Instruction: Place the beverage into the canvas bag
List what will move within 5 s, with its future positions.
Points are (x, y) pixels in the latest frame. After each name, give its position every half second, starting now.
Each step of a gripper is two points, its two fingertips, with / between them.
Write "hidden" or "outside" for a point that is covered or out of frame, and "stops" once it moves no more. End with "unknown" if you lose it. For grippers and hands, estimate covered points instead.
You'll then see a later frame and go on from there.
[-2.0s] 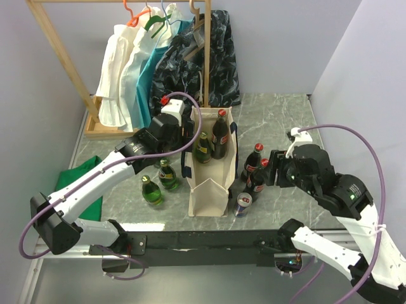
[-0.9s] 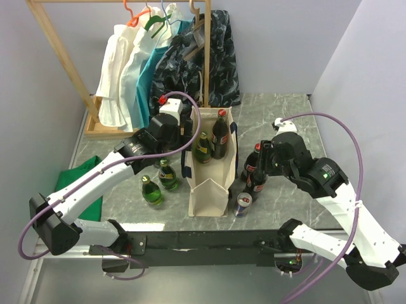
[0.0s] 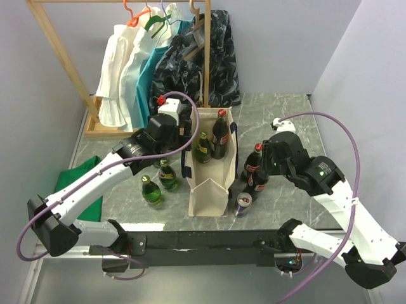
cola bottle with red cap: (258, 181) (261, 180) (265, 179) (269, 176) (271, 167) (273, 156) (270, 148) (266, 140) (256, 131) (244, 123) (233, 124)
robot's left gripper: (167, 135)/(190, 138) (167, 135)/(190, 138) (167, 135)/(190, 138) (167, 135)/(190, 138) (167, 135)/(190, 138) (167, 135)/(190, 138) (167, 136)/(190, 139) (167, 137)/(190, 141) (176, 140)/(193, 145) (186, 146)/(187, 146) (186, 147)/(186, 147)
robot's right gripper: (260, 163)/(269, 162) (262, 165)/(271, 164) (269, 160)/(278, 159) (274, 156)/(283, 155) (278, 145)/(287, 145) (281, 133)/(291, 132) (282, 121)/(292, 120) (281, 109)/(291, 108) (270, 90)/(280, 90) (254, 80)/(264, 79) (238, 83)/(248, 82)

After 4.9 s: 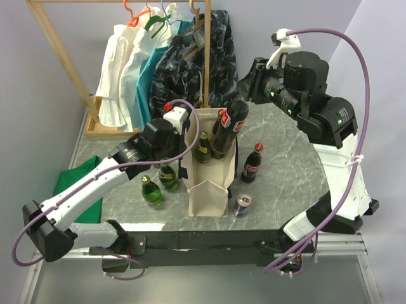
cola bottle with red cap: (232, 124) (242, 124) (237, 128) (231, 133) (225, 137) (222, 143) (221, 149) (220, 151) stops
robot's right gripper: (238, 83)/(248, 82) (245, 86)/(254, 85) (237, 95)/(246, 94) (226, 102)/(235, 100) (221, 109)/(230, 107) (218, 118)/(226, 117) (217, 125)/(225, 123) (216, 128)/(224, 126) (216, 130)/(224, 128) stops

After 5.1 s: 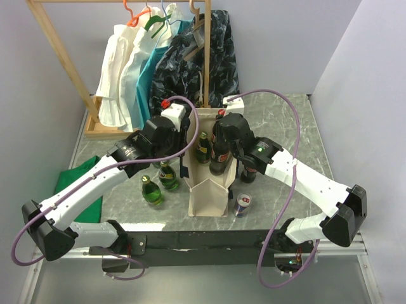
robot's left gripper: (176, 142)/(187, 145) (177, 140)/(188, 144) (178, 140)/(188, 143) (176, 139)/(189, 142) (163, 139)/(179, 140) (153, 151)/(170, 151) (157, 160)/(173, 161) (161, 163)/(172, 163) (164, 162)/(170, 162) stops
robot's right gripper: (218, 130)/(226, 129) (216, 131)/(228, 129) (213, 127)/(229, 125) (214, 122)/(231, 120) (225, 134)/(242, 133) (226, 152)/(242, 150) (226, 157)/(240, 155) stops

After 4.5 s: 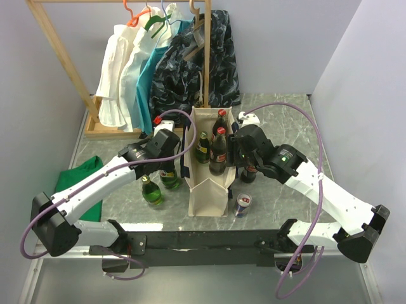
green glass bottle: (168, 175) (166, 176) (166, 164) (162, 160) (160, 155) (159, 148) (160, 141) (166, 130) (180, 132) (189, 132) (195, 138)
robot's left gripper: (164, 161)/(170, 162) (162, 162)/(168, 163) (163, 153)/(169, 153) (158, 145)/(165, 146) (157, 141)/(164, 141) (154, 135)/(161, 136) (156, 128)/(163, 129) (159, 112)/(166, 113) (176, 110)/(182, 113) (185, 106)/(191, 109) (194, 114)/(199, 117)
robot's right gripper: (225, 157)/(240, 155) (225, 157)/(240, 155) (225, 157)/(239, 156) (227, 161)/(236, 160) (236, 162)/(236, 162) (237, 163)/(237, 163) (236, 163)/(236, 163) (236, 162)/(236, 162) (234, 162)/(234, 162) stops

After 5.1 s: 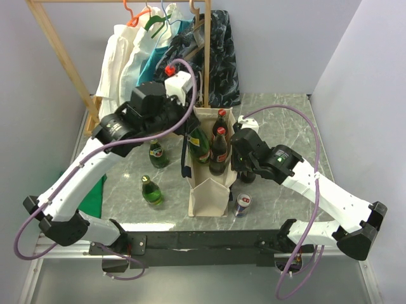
green glass bottle: (197, 141) (197, 148) (193, 143) (196, 144) (198, 151) (199, 152) (200, 155) (200, 158) (200, 162) stops
robot's left gripper: (195, 120)/(200, 122) (195, 129)/(201, 131) (190, 124)/(196, 125) (192, 124)/(198, 126) (198, 133)/(204, 135) (199, 133)/(205, 135) (199, 137)/(205, 139) (201, 139)/(206, 141) (200, 146)/(205, 147) stops

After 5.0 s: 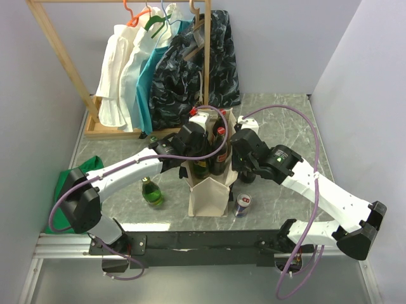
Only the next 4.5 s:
robot's left gripper: (200, 148)/(205, 150) (199, 147)/(207, 149) (196, 143)/(208, 146) (195, 134)/(209, 137) (188, 120)/(205, 124) (177, 122)/(195, 125) (175, 133)/(194, 137) (172, 141)/(190, 144) stops
robot's right gripper: (234, 161)/(234, 161) (234, 161)/(234, 161) (234, 161)/(234, 161) (233, 161)/(233, 161) (231, 161)/(234, 161) (227, 159)/(236, 159) (230, 157)/(242, 156) (245, 164)/(260, 164) (246, 188)/(263, 187) (236, 196)/(253, 193)

